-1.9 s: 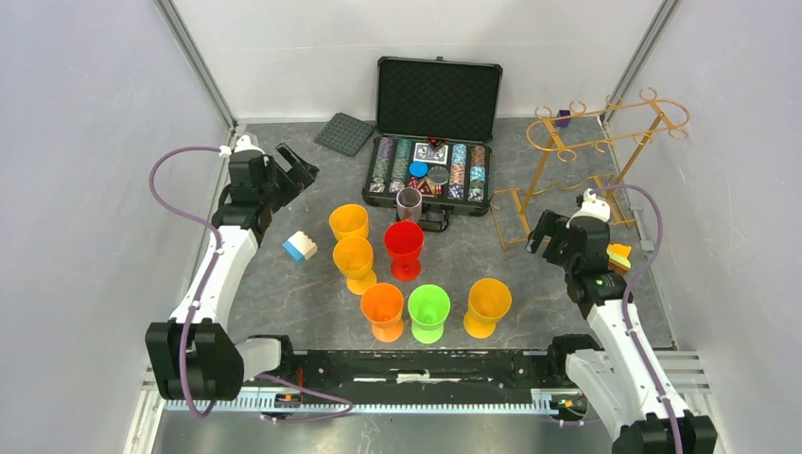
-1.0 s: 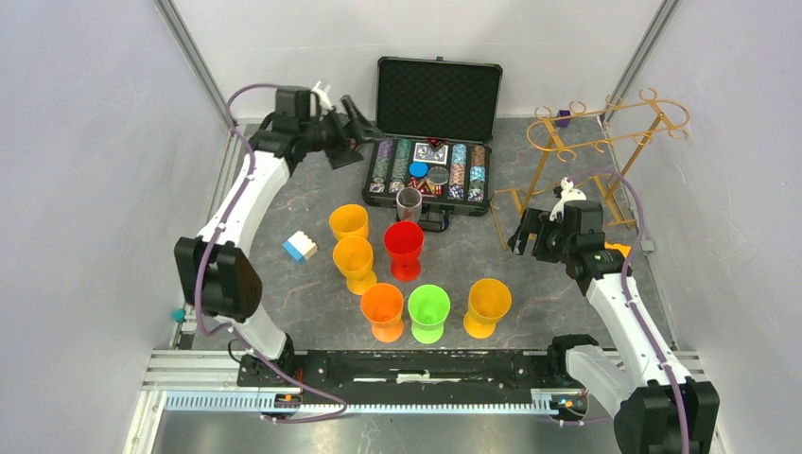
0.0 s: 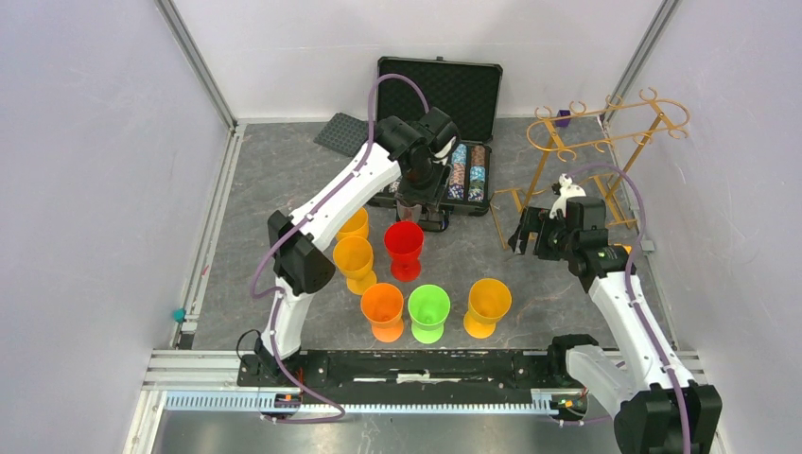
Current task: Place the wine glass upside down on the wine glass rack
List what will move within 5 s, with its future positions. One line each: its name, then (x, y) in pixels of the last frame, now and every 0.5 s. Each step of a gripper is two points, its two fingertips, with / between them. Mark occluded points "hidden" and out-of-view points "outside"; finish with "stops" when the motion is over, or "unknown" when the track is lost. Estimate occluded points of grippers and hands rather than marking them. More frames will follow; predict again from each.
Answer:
clear wine glass: (409, 211) (413, 212) (427, 205) (448, 183) (466, 183) (471, 183) (474, 184) (477, 187) (479, 183) (475, 173) (464, 144)
robot's left gripper: (415, 208)/(433, 213) (422, 211)/(423, 212) (436, 188)/(437, 188) (441, 168)/(442, 168) (455, 173)/(455, 173) (456, 173)/(457, 173) (456, 170)/(457, 170) (429, 169)/(443, 159) (393, 175)/(416, 167) (372, 173)/(400, 166) (359, 162)/(388, 153)
robot's right gripper: (510, 241)/(543, 245) (514, 233)/(548, 236) (517, 219)/(553, 220) (510, 226)/(542, 228) (507, 213)/(531, 216) (514, 204)/(527, 206) (526, 199)/(526, 199) (542, 186)/(542, 186) (542, 174)/(542, 174) (541, 161)/(541, 161) (539, 115)/(539, 115)

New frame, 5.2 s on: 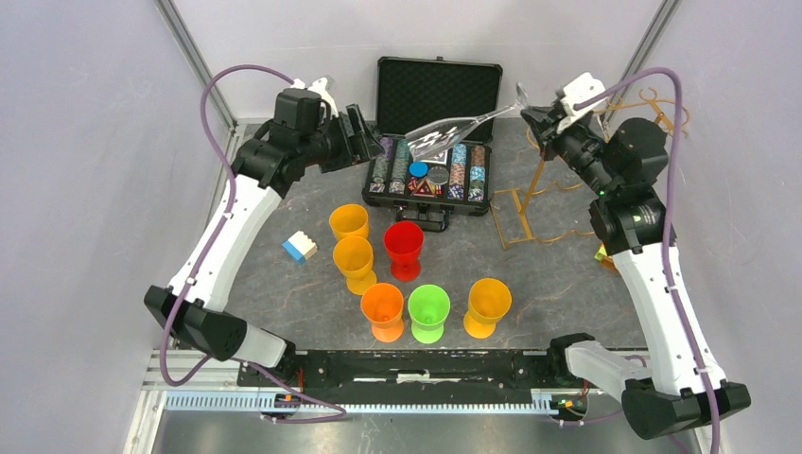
clear wine glass: (459, 129) (416, 161) (431, 168) (440, 173) (440, 173) (438, 172) (430, 169) (428, 168) (427, 168) (432, 165) (436, 161)
robot's left gripper: (353, 158)/(381, 149) (345, 150)/(372, 140) (400, 143)/(411, 131) (435, 159)/(439, 154) (442, 160)/(442, 160) (439, 160)/(439, 160) (425, 160)/(425, 160) (422, 161)/(422, 161) (423, 161)/(423, 161) (429, 155)/(429, 155) (434, 152)/(434, 152)
robot's right gripper: (524, 109)/(524, 109) (448, 144)/(448, 144) (445, 168)/(445, 168) (447, 166)/(447, 166) (446, 168)/(446, 168) (445, 182)/(450, 158) (431, 189)/(452, 150) (437, 151)/(468, 116) (442, 143)/(463, 134) (446, 145)/(455, 147) (446, 149)/(447, 150)

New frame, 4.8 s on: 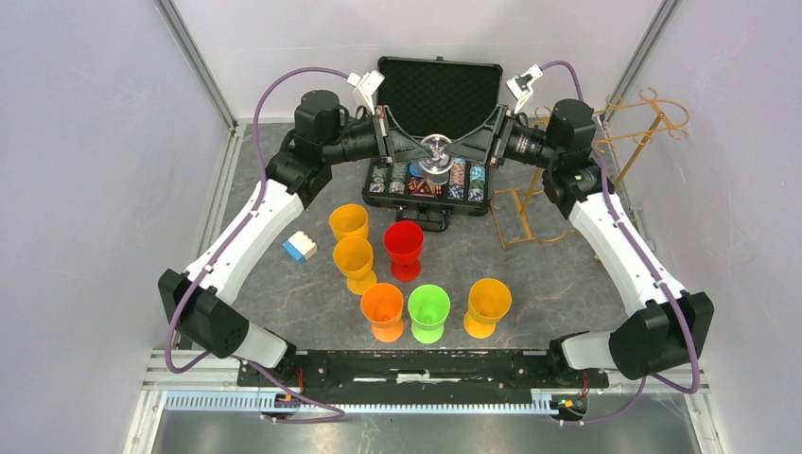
clear wine glass: (435, 162) (436, 161) (436, 163) (444, 178) (468, 197) (495, 221) (519, 224) (562, 200) (594, 187) (636, 163) (652, 172)
robot's left gripper: (432, 153)/(432, 153) (434, 152)/(434, 152) (423, 151)/(439, 145) (388, 149)/(408, 139) (386, 157)/(407, 146) (393, 164)/(412, 153) (391, 173)/(412, 161) (388, 182)/(410, 171) stops
robot's right gripper: (445, 148)/(450, 150) (446, 149)/(446, 149) (446, 152)/(446, 152) (450, 165)/(450, 165) (473, 186)/(473, 186) (501, 212)/(501, 212) (533, 217)/(533, 217) (571, 189)/(571, 189) (594, 167)/(594, 167) (630, 138)/(630, 138) (655, 143)/(655, 143)

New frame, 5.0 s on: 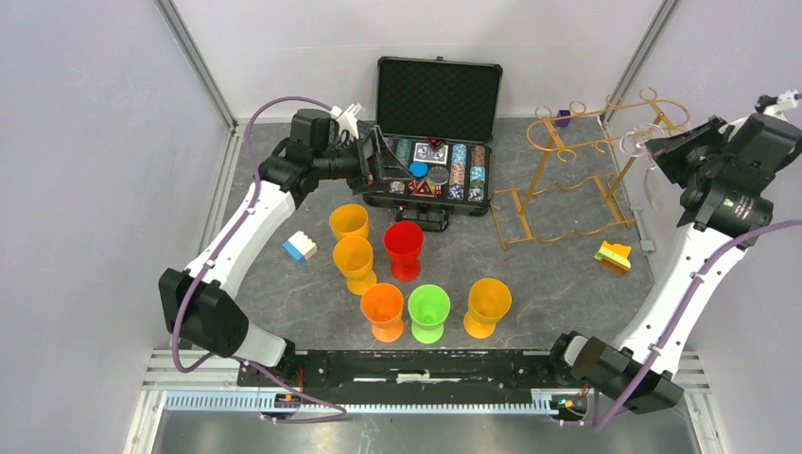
clear wine glass: (652, 172) (659, 173) (660, 171) (664, 171) (668, 171) (672, 172) (667, 171) (666, 169) (664, 167) (661, 166) (655, 169)
robot's right gripper: (653, 144)/(653, 144) (673, 146)/(673, 146) (686, 137)/(686, 137) (694, 138)/(694, 138) (705, 143)/(705, 143) (704, 144)/(704, 144) (697, 142)/(697, 142) (696, 140)/(696, 140) (695, 137)/(695, 137) (690, 131)/(690, 131) (689, 129)/(686, 135)

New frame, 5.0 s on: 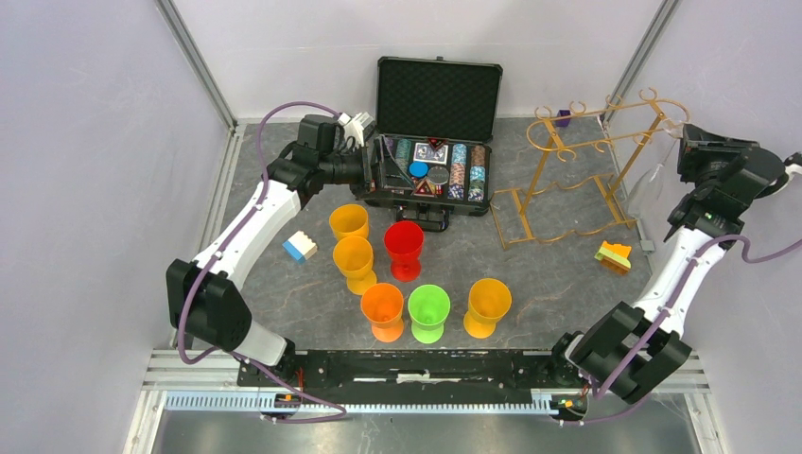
red plastic wine glass: (403, 248) (403, 248) (403, 248) (403, 248) (403, 248) (403, 248) (405, 246) (411, 234) (412, 202) (414, 187) (424, 186)
robot's left gripper: (394, 194)/(414, 186) (394, 195)/(414, 187) (394, 195)/(414, 187) (397, 198)/(416, 190) (406, 227)/(430, 232) (410, 248)/(428, 258) (421, 251)/(421, 251) (430, 235)/(430, 235) (419, 194)/(419, 194) (415, 179)/(415, 179) (420, 179)/(420, 179)
robot's right gripper: (689, 126)/(686, 135) (684, 117)/(683, 138) (673, 118)/(673, 143) (640, 142)/(644, 165) (606, 183)/(619, 201) (573, 224)/(587, 241) (545, 240)/(559, 255) (518, 234)/(535, 245) (472, 224)/(493, 230) (454, 216)/(475, 219) (461, 209)/(474, 212)

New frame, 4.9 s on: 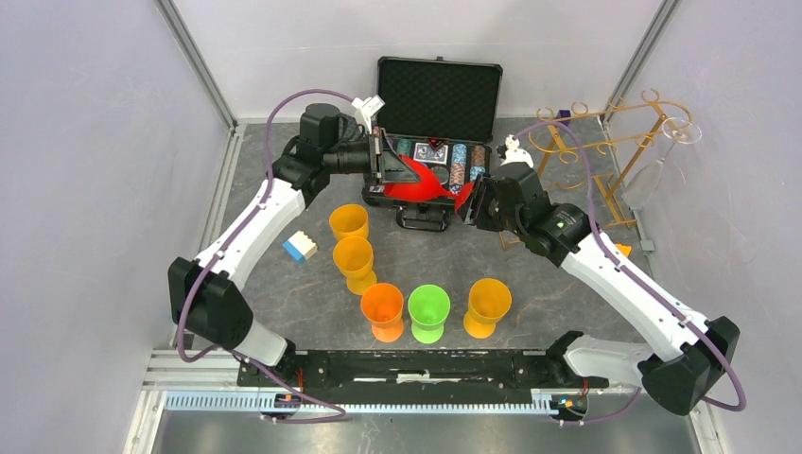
red plastic wine glass: (424, 186) (426, 189) (431, 187) (438, 182) (422, 186) (399, 194) (427, 189) (449, 185) (444, 182) stops
robot's left gripper: (420, 179)/(420, 179) (421, 185)/(421, 185) (419, 186)/(425, 181) (409, 181)/(416, 172) (390, 173)/(400, 162) (385, 166)/(398, 157) (385, 158)/(398, 149) (405, 159)/(411, 148) (430, 175)/(431, 168) (435, 177)/(435, 177) (435, 177)/(435, 177)
robot's right gripper: (460, 210)/(473, 212) (468, 208)/(470, 208) (473, 200)/(473, 200) (487, 191)/(487, 191) (483, 190)/(483, 190) (447, 169)/(447, 169) (459, 157)/(459, 157) (453, 176)/(453, 176) (444, 177)/(444, 177) (440, 180)/(440, 180) (443, 193)/(439, 170)

